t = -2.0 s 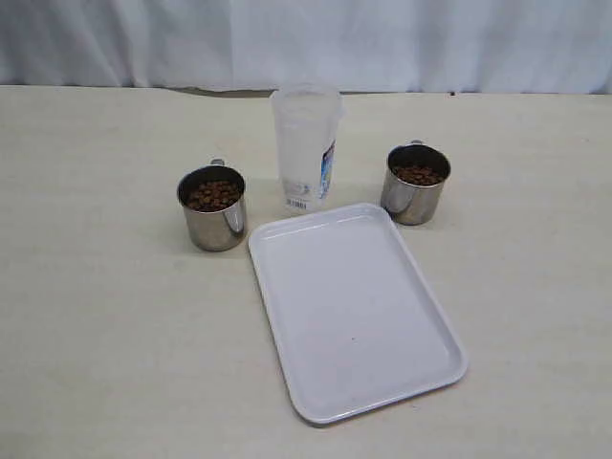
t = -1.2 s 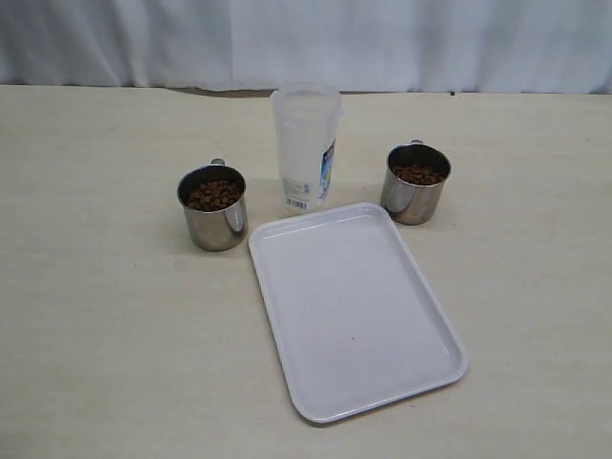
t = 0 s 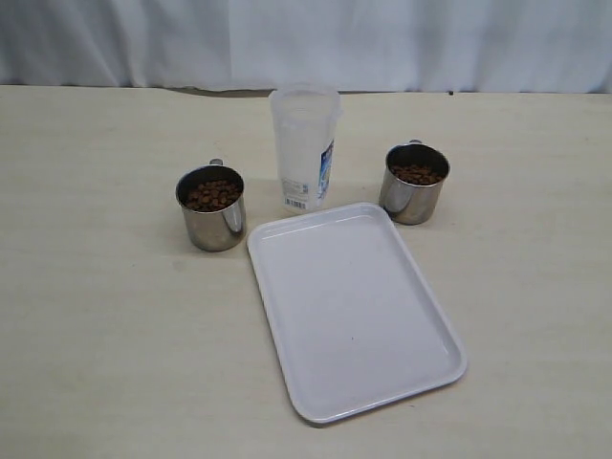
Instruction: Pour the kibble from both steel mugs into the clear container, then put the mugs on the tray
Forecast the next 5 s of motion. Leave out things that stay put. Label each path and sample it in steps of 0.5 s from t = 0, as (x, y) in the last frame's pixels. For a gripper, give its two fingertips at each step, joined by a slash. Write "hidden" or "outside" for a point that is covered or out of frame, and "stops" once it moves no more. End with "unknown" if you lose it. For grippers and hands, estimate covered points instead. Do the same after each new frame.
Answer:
robot's left gripper: outside outside (50, 224)/(50, 224) (117, 230)/(117, 230) (156, 253)/(156, 253) (144, 232)/(172, 261) (160, 203)/(185, 234) (174, 208)/(198, 240) (203, 189)/(225, 220) (206, 185)/(229, 214) (208, 187)/(230, 216)

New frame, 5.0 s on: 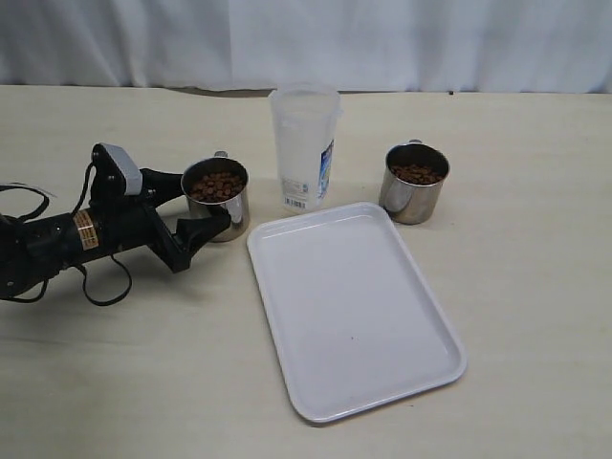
steel mug: (216, 198) (213, 193) (213, 193) (213, 193) (213, 192) (204, 181) (156, 127) (143, 68) (188, 48) (228, 41) (229, 36)
robot's left gripper: (208, 187)/(230, 216) (199, 176)/(227, 208) (218, 184)/(245, 216) (215, 172)/(244, 203) (218, 170)/(247, 201) (220, 172)/(245, 197) (181, 120)/(210, 148) (141, 31)/(177, 66) (203, 25)/(233, 73) (226, 10)/(254, 61) (229, 3)/(254, 55)

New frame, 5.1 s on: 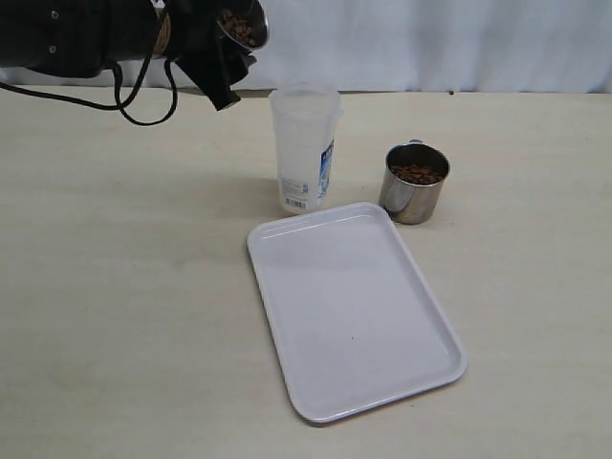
steel mug: (228, 34) (255, 42) (260, 44) (260, 44) (260, 44) (263, 45) (266, 46) (271, 51) (273, 52) (273, 42) (273, 42)
robot's left gripper: outside/(254, 53) (259, 5)/(280, 58) (264, 5)/(282, 61) (263, 2)/(276, 60) (270, 13)/(279, 70) (276, 6)/(282, 65) (279, 5)/(282, 64) (282, 15)/(279, 72) (285, 16)/(280, 72) (284, 1)/(278, 58) (285, 1)/(276, 58)

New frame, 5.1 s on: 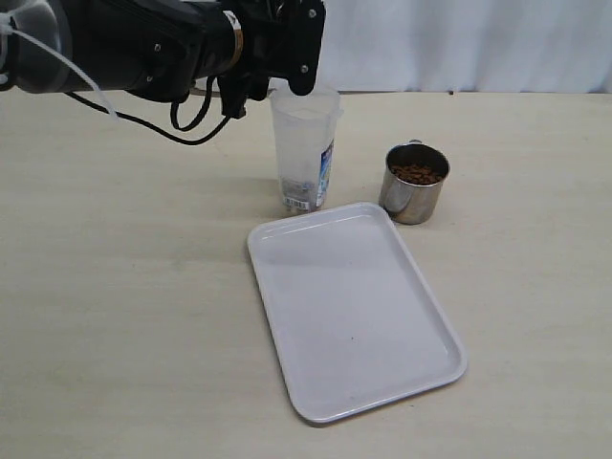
steel mug: (273, 42) (273, 42) (273, 42) (273, 42) (273, 42) (275, 43) (276, 43) (278, 43) (285, 44) (289, 44) (290, 44)
robot's left gripper: (285, 1)/(276, 58) (286, 1)/(275, 57) (287, 1)/(274, 57) (288, 2)/(273, 57) (288, 2)/(273, 56) (293, 5)/(277, 59) (297, 6)/(280, 60) (298, 7)/(280, 60) (312, 11)/(291, 64) (315, 6)/(293, 59) (316, 7)/(293, 58)

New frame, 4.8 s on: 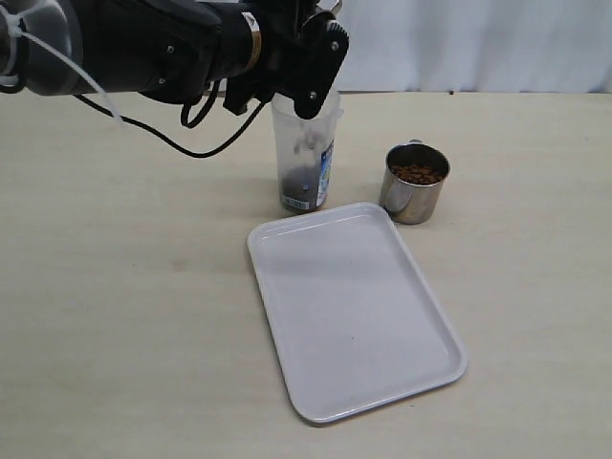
steel mug: (290, 44) (290, 43) (290, 43) (290, 42) (290, 41) (292, 40) (297, 39) (302, 38) (306, 37) (310, 35) (313, 34)
robot's left gripper: (316, 6)/(293, 58) (317, 7)/(292, 58) (319, 8)/(291, 57) (320, 9)/(289, 56) (321, 10)/(289, 55) (322, 11)/(288, 54) (333, 16)/(294, 54) (333, 18)/(291, 50) (337, 25)/(290, 46) (346, 35)/(296, 45) (346, 38)/(296, 42)

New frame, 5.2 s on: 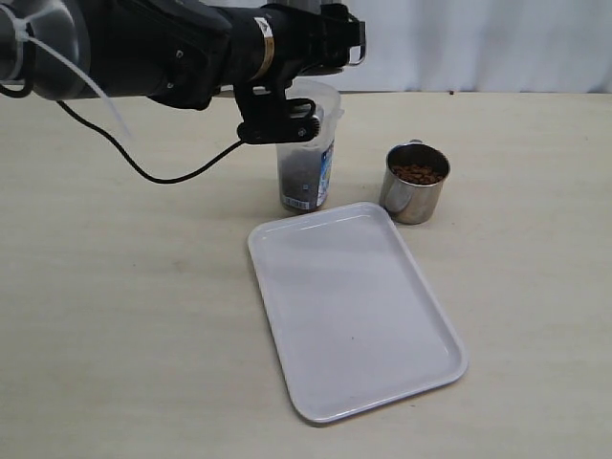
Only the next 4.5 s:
steel mug: (313, 33) (305, 28) (289, 8) (204, 2) (96, 73) (86, 162) (117, 203) (127, 216) (132, 221) (135, 225)
robot's left gripper: (345, 37)/(295, 42) (339, 6)/(302, 48) outside/(303, 24) outside (63, 36)/(116, 68) (67, 160)/(113, 181) (127, 189)/(161, 214) (136, 200)/(168, 221) (139, 200)/(171, 222) (143, 201)/(178, 227)

